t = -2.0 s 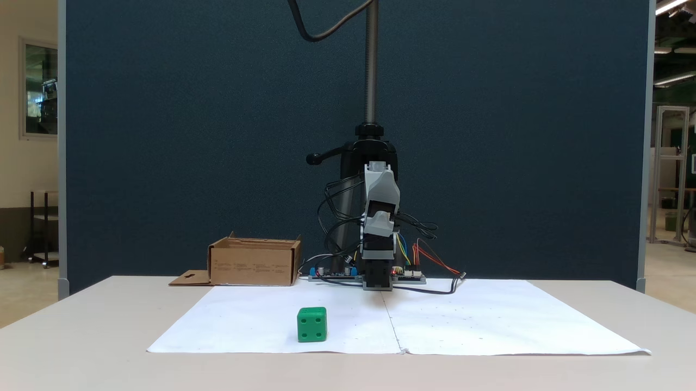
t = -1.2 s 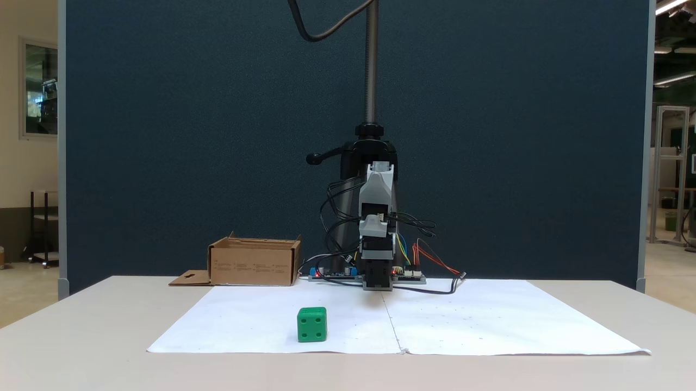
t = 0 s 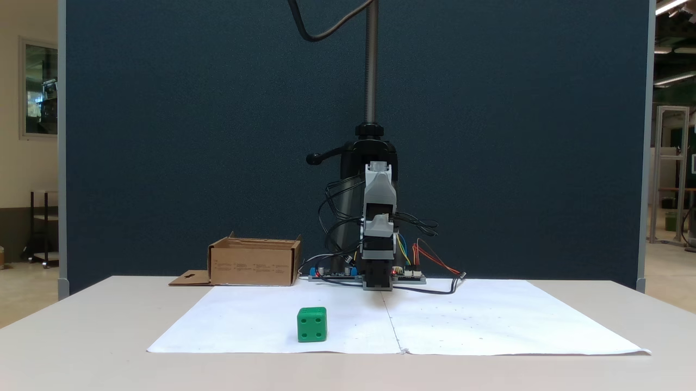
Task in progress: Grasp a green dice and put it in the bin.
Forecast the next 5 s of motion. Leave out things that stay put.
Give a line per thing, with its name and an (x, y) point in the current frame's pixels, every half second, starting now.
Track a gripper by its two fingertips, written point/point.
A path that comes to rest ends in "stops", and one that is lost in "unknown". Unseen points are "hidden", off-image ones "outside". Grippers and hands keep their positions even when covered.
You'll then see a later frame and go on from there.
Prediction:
gripper: (384, 177)/(383, 211) (390, 179)/(390, 213) (380, 209)/(378, 244) (374, 202)/(373, 232) (374, 166)/(374, 190) (378, 186)/(377, 198) (380, 177)/(373, 192) (371, 180)/(366, 194) (358, 192)/(357, 206) (339, 207)/(343, 219) (328, 223)/(333, 234)

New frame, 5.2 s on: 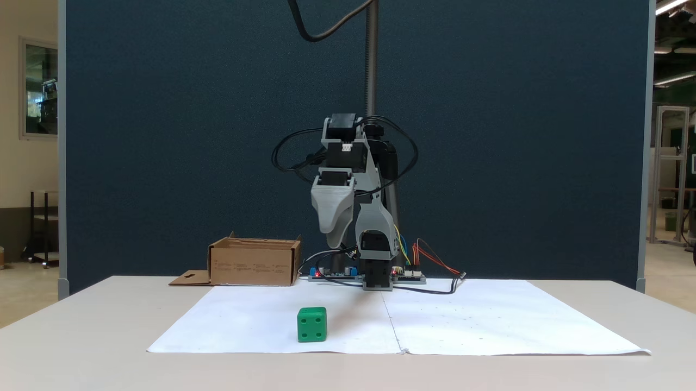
gripper: (324, 235)/(330, 244) (307, 249)/(318, 254) (300, 260)/(308, 263) (304, 270)/(311, 271) (305, 274)/(312, 274) (302, 277)/(310, 278) (306, 286)/(312, 284) (306, 286)/(312, 285) (303, 290)/(310, 288) (303, 290)/(310, 288) (303, 304)/(310, 298)

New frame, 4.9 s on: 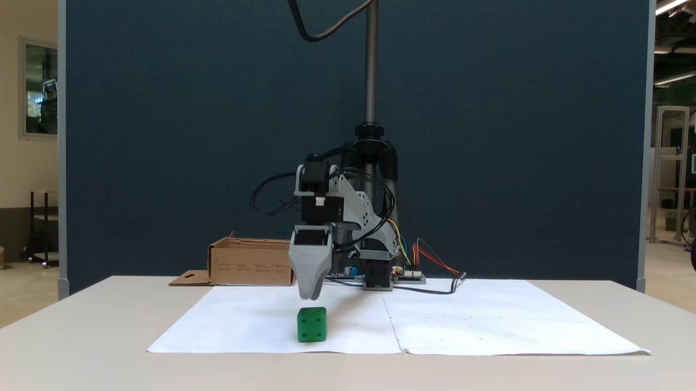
gripper: (303, 300)/(310, 295) (304, 322)/(311, 312) (305, 335)/(312, 321) (300, 337)/(308, 323) (309, 338)/(314, 324) (307, 338)/(313, 325) (309, 338)/(314, 325) (312, 338)/(316, 326) (315, 337)/(317, 330) stops

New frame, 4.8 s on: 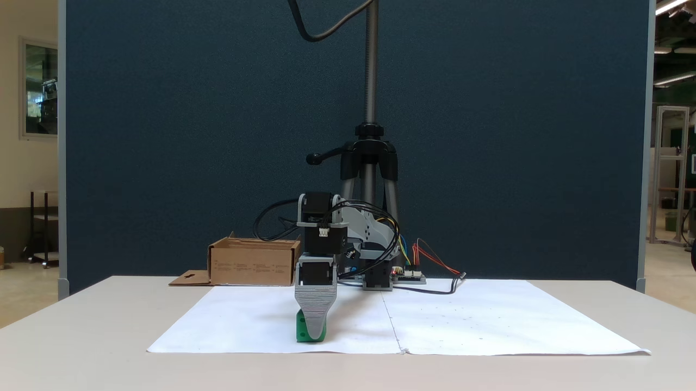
green dice: (311, 325) (311, 325) (310, 325) (310, 325) (302, 288) (287, 189) (275, 200) (262, 211) (249, 232) hidden hidden
gripper: (313, 337)/(315, 332) (312, 346)/(316, 335) (301, 346)/(307, 336) (299, 344)/(303, 339) (287, 309)/(294, 308) (265, 193)/(278, 202) (223, 179)/(238, 187) (248, 226)/(262, 228) (233, 229)/(252, 233) (223, 223)/(250, 230) (193, 157)/(219, 183)

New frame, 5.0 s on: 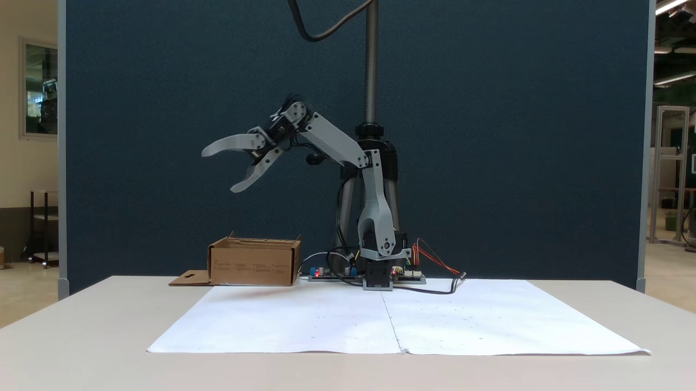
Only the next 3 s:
gripper: (193, 157)/(219, 183) (319, 127)/(329, 164) (381, 171)/(376, 204) (391, 224)/(381, 254) (383, 247)/(384, 279) (375, 212)/(379, 253) (377, 177)/(379, 217)

